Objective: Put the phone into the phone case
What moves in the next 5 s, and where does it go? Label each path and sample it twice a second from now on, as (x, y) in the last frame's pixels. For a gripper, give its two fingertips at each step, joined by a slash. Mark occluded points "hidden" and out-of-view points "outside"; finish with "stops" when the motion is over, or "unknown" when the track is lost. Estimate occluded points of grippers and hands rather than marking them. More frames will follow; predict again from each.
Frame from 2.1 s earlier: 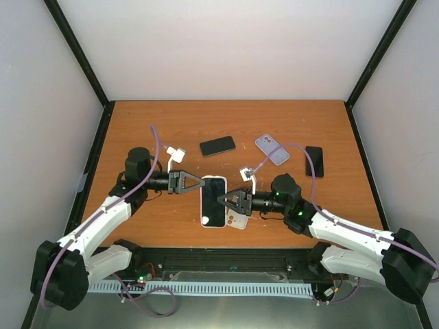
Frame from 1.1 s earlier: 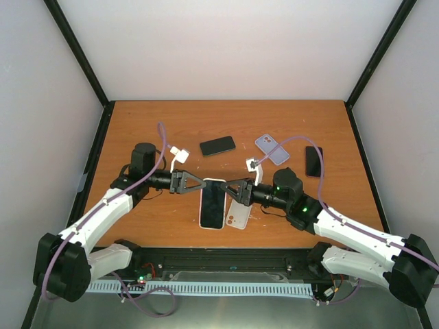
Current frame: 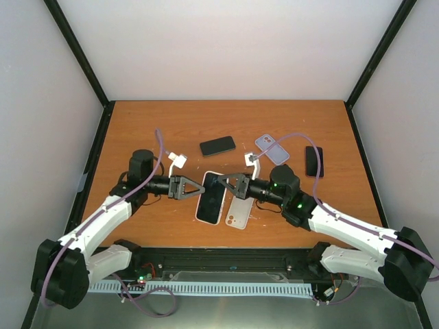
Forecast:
black phone: (211, 198) (211, 192) (212, 183) (213, 174) (213, 175) (212, 178) (210, 178) (207, 178) (198, 179) (194, 181) (192, 183)
pink phone case: (211, 198) (211, 192) (212, 183) (213, 174) (213, 175) (212, 178) (210, 178) (207, 178) (198, 179) (194, 181) (192, 183)
robot's left gripper: (203, 189)/(204, 190) (204, 189)/(204, 190) (206, 180)/(206, 180) (207, 169)/(208, 169) (206, 171)/(207, 171) (205, 175)/(206, 175) (205, 175)/(205, 175) (202, 175)/(203, 174) (189, 176)/(191, 175) (185, 180)/(191, 176) (175, 177)/(191, 168)
robot's right gripper: (219, 177)/(220, 177) (217, 172)/(218, 172) (216, 192)/(223, 192) (221, 193)/(222, 193) (219, 193)/(221, 194) (218, 185)/(227, 186) (219, 183)/(220, 183) (217, 184)/(228, 186) (225, 187)/(242, 188) (234, 187)/(254, 187) (242, 177)/(266, 178)

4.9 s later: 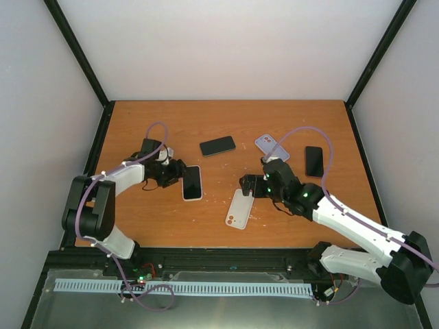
black phone: (314, 162) (314, 162) (314, 162) (314, 162) (314, 162) (313, 161) (306, 152) (296, 142) (278, 134) (272, 137) (273, 145)
robot's left gripper: (177, 180)/(190, 172) (174, 163)/(192, 157) (176, 167)/(193, 162) (176, 170)/(193, 166) stops
robot's right gripper: (241, 180)/(264, 180) (275, 158)/(299, 162) (306, 159)/(329, 165) (304, 159)/(327, 164) (303, 158)/(324, 162) (302, 158)/(321, 162) (303, 161)/(320, 165) (284, 138)/(300, 138) (268, 132)/(282, 127) (263, 139)/(276, 131) (263, 146)/(277, 138)

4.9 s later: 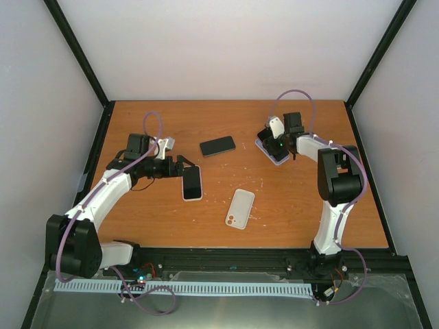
black phone: (273, 145) (274, 151) (267, 168) (261, 185) (260, 190) (259, 192) (258, 192) (257, 192) stops
lavender phone case: (272, 149) (273, 154) (266, 171) (261, 187) (259, 192) (258, 193) (257, 193) (257, 193) stops
white phone case: (240, 209) (240, 209) (240, 209) (240, 209) (237, 214) (236, 217) (236, 217) (235, 217) (233, 217) (231, 215) (230, 215)
robot's left gripper: (177, 169)/(193, 166) (177, 168)/(193, 166) (176, 168)/(193, 166) (181, 170)/(197, 166) (192, 172)/(207, 167) (199, 173)/(213, 168) (223, 179)/(234, 176) (230, 185)/(239, 180) (241, 182)/(246, 180) (245, 177)/(251, 175) (241, 185)/(248, 182)
robot's right gripper: (263, 146)/(277, 138) (264, 151)/(280, 146) (258, 167)/(274, 163) (251, 183)/(268, 179) (249, 188)/(267, 184) (246, 193)/(266, 188) (260, 190)/(269, 189) (259, 188)/(264, 189) (259, 190)/(264, 192) (260, 190)/(267, 192) (255, 189)/(268, 194)

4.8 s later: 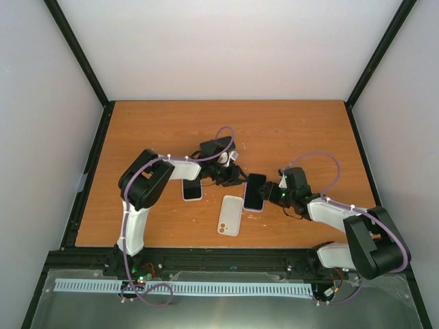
black phone: (254, 192) (252, 191) (250, 190) (245, 187) (245, 187) (246, 187) (248, 187) (246, 178) (242, 176) (238, 179) (238, 180)
lavender phone case: (254, 193) (252, 192) (250, 191) (246, 188) (246, 188) (247, 189) (249, 188) (247, 179) (243, 177) (239, 179) (238, 181)
robot's left gripper: (242, 183)/(248, 181) (241, 186)/(247, 184) (240, 187)/(244, 186) (237, 187)/(243, 185) (236, 187)/(242, 185) (236, 188)/(241, 186) (235, 187)/(242, 185) (225, 166)/(235, 162) (224, 164)/(229, 162) stops
robot's right gripper: (258, 190)/(269, 194) (251, 185)/(263, 192) (248, 181)/(258, 189) (246, 175)/(254, 183) (246, 181)/(251, 186) (250, 186)/(253, 188) (252, 188)/(254, 189) (254, 177)/(255, 178) (248, 178)/(249, 178) (246, 180)/(246, 179) (245, 182)/(246, 181)

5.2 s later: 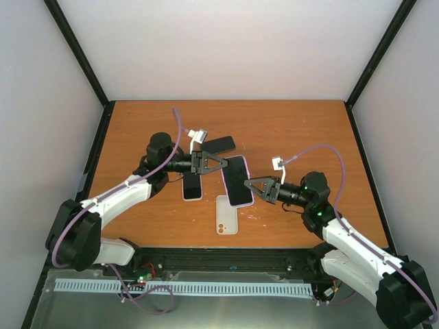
black phone: (237, 181) (237, 181) (236, 182) (236, 182) (235, 182) (233, 185) (231, 188) (233, 188) (233, 188) (234, 186) (234, 184)
lavender phone case: (237, 182) (237, 182) (236, 182) (236, 182) (235, 182) (233, 185) (231, 188) (233, 188) (233, 188) (234, 186) (234, 184)
robot's left gripper: (226, 164)/(227, 164) (225, 163)/(225, 163) (226, 166)/(226, 166) (226, 161)/(226, 160) (226, 162)/(226, 161) (228, 163)/(228, 164) (227, 167)/(228, 168) (227, 167)/(228, 168) (227, 168)/(227, 169) (226, 160)/(226, 160) (223, 153)/(226, 156)
robot's right gripper: (245, 182)/(245, 181) (245, 181)/(245, 180) (242, 180)/(243, 179) (243, 179)/(243, 179) (242, 180)/(242, 179) (241, 173)/(241, 173) (242, 170)/(242, 170) (240, 170)/(242, 169) (239, 173)/(241, 171) (238, 179)/(239, 178) (239, 182)/(240, 181)

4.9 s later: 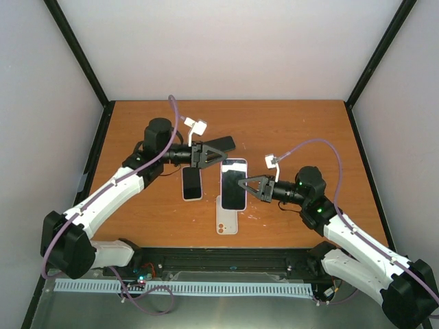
black phone: (234, 184) (231, 184) (227, 188) (222, 194) (219, 198) (218, 197) (227, 190) (245, 182) (263, 174) (270, 174) (271, 175)
lavender phone case: (234, 184) (231, 184) (227, 188) (222, 194) (219, 198) (218, 197) (228, 190) (246, 182) (264, 175) (270, 175) (271, 176)
robot's left gripper: (223, 153)/(226, 156) (221, 155)/(227, 159) (224, 159)/(225, 160) (224, 162)/(227, 167) (223, 168)/(226, 173) (224, 170)/(224, 171) (206, 152)/(221, 160) (187, 157)/(209, 160) (186, 168)/(208, 169) (184, 169)/(206, 170) (186, 151)/(210, 150)
robot's right gripper: (239, 182)/(240, 181) (238, 181)/(239, 180) (235, 182)/(235, 181) (227, 192)/(227, 191) (223, 193)/(223, 193) (222, 193)/(222, 193) (227, 193)/(228, 193) (256, 173)/(258, 173) (268, 169)/(271, 170) (272, 171)/(281, 173) (268, 166)/(289, 173)

